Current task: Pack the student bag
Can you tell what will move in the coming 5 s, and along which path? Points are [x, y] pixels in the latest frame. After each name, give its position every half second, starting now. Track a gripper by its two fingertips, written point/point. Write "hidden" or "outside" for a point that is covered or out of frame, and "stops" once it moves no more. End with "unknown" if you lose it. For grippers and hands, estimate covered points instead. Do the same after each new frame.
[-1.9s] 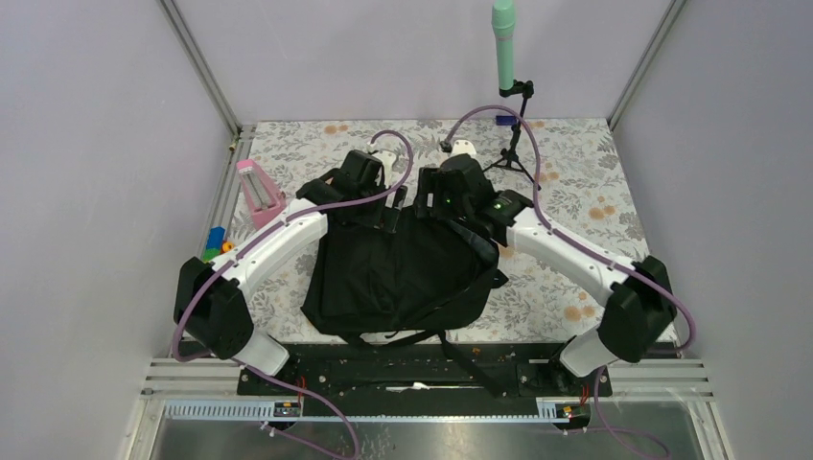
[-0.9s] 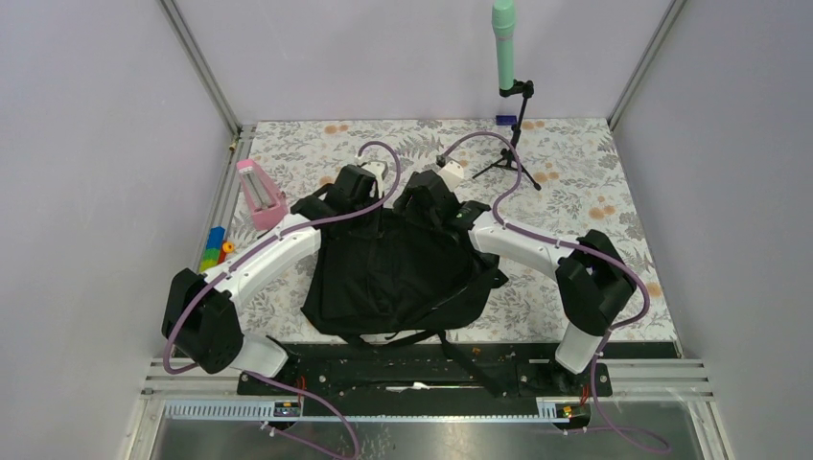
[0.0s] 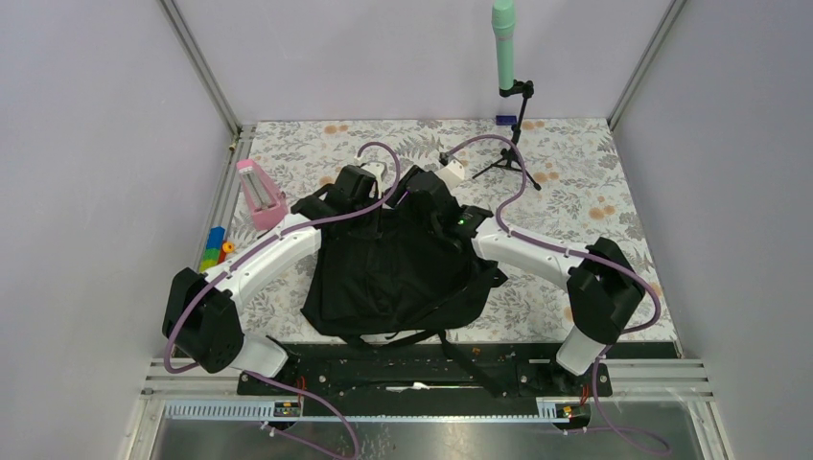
robot's left gripper: [378, 230]/[380, 230] [376, 229]/[379, 230] [374, 231]/[377, 231] [373, 231]/[375, 231] [370, 230]/[373, 231] [369, 230]/[372, 230] [367, 228]/[370, 229] [367, 224]/[374, 226] [390, 188]/[418, 208] [426, 213]/[442, 231] [438, 219]/[452, 233]
robot's right gripper: [386, 192]/[403, 203] [383, 198]/[399, 211] [381, 203]/[394, 213] [394, 210]/[394, 210] [418, 206]/[418, 206] [434, 209]/[434, 209] [459, 213]/[459, 213] [471, 223]/[471, 223] stops

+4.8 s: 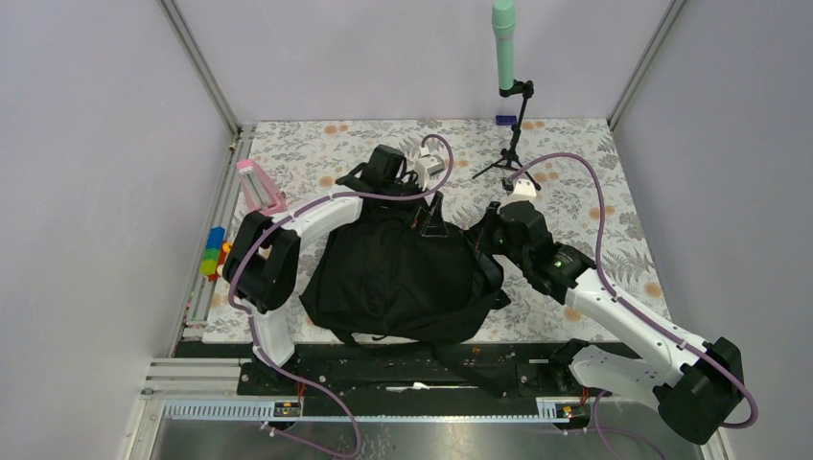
black backpack: [403, 277] [403, 277] [400, 275] [394, 270] [388, 265] stops
robot's left gripper: [432, 216]/[448, 233] [446, 226]/[450, 229] [447, 227]/[447, 227] [435, 216]/[436, 217] [399, 196]/[400, 196] stops
robot's right gripper: [471, 229]/[471, 229] [471, 230]/[471, 230] [474, 234]/[474, 234] [469, 236]/[469, 236] [469, 239]/[469, 239] [433, 228]/[439, 227] [426, 223]/[435, 221] [431, 222]/[431, 222] [441, 214]/[441, 214] [448, 221]/[448, 221] [453, 221]/[453, 221]

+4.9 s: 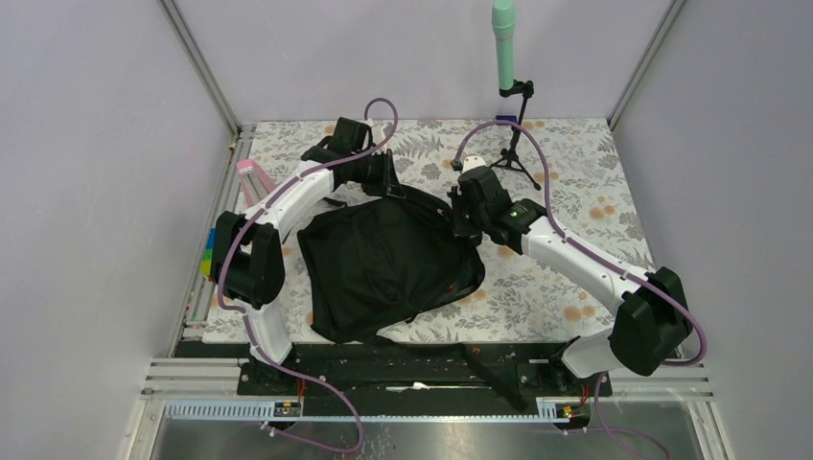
robot's left gripper: [401, 194]/[402, 193] [398, 192]/[401, 191] [387, 159]/[403, 169] [422, 184]/[434, 199] [429, 191]/[441, 208] [434, 196]/[438, 202] [433, 197]/[434, 197] [417, 179]/[417, 179] [368, 159]/[369, 159] [398, 154]/[418, 170] [424, 178]/[438, 210]
robot's right gripper: [453, 222]/[453, 222] [451, 224]/[451, 224] [453, 238]/[453, 238] [451, 239]/[451, 239] [449, 239]/[449, 239] [448, 239]/[448, 239] [458, 236]/[458, 236] [466, 234]/[466, 234] [466, 246]/[466, 246] stops

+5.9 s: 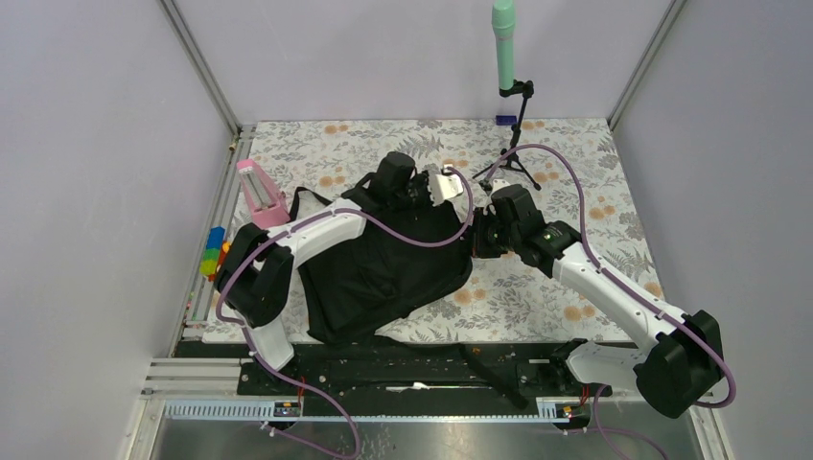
black backpack: [382, 260] [376, 259] [371, 258] [362, 253] [361, 250] [363, 251] [366, 251] [367, 252] [364, 250] [360, 247] [357, 247]
robot's left gripper: [437, 198]/[437, 199] [422, 181]/[422, 182] [399, 169]/[400, 169] [380, 162]/[381, 162] [380, 134]/[409, 150] [395, 168]/[425, 164] [417, 203]/[443, 198] [436, 206]/[436, 206] [433, 195]/[433, 195] [416, 180]/[416, 180] [408, 173]/[409, 172]
robot's right gripper: [463, 248]/[463, 248] [463, 249]/[463, 249] [452, 249]/[452, 249] [424, 247]/[424, 247] [438, 227]/[438, 227] [438, 230]/[438, 230] [439, 232]/[439, 232] [440, 234]/[440, 234] [434, 246]/[434, 246] [422, 258]/[422, 258] [417, 260]/[417, 260]

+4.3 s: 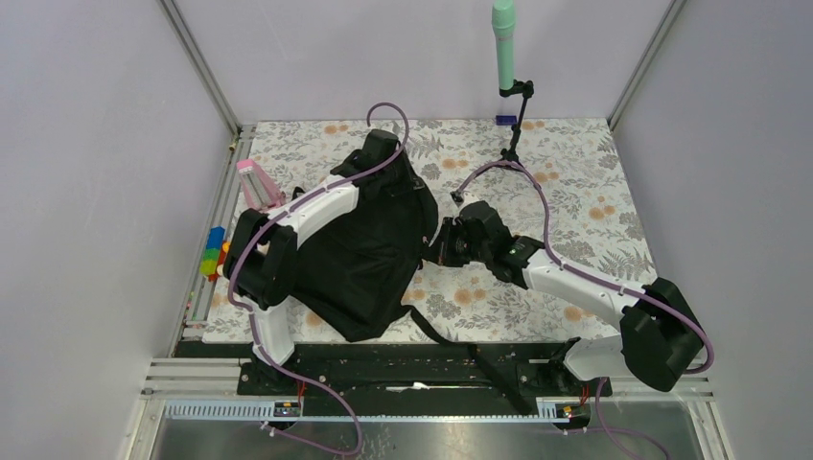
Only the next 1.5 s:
robot's left gripper: [420, 183]/[420, 183] [409, 173]/[409, 173] [382, 151]/[408, 144] [334, 157]/[369, 149]
robot's right gripper: [424, 257]/[424, 257] [417, 261]/[417, 261] [409, 274]/[433, 271] [476, 232]/[508, 234]

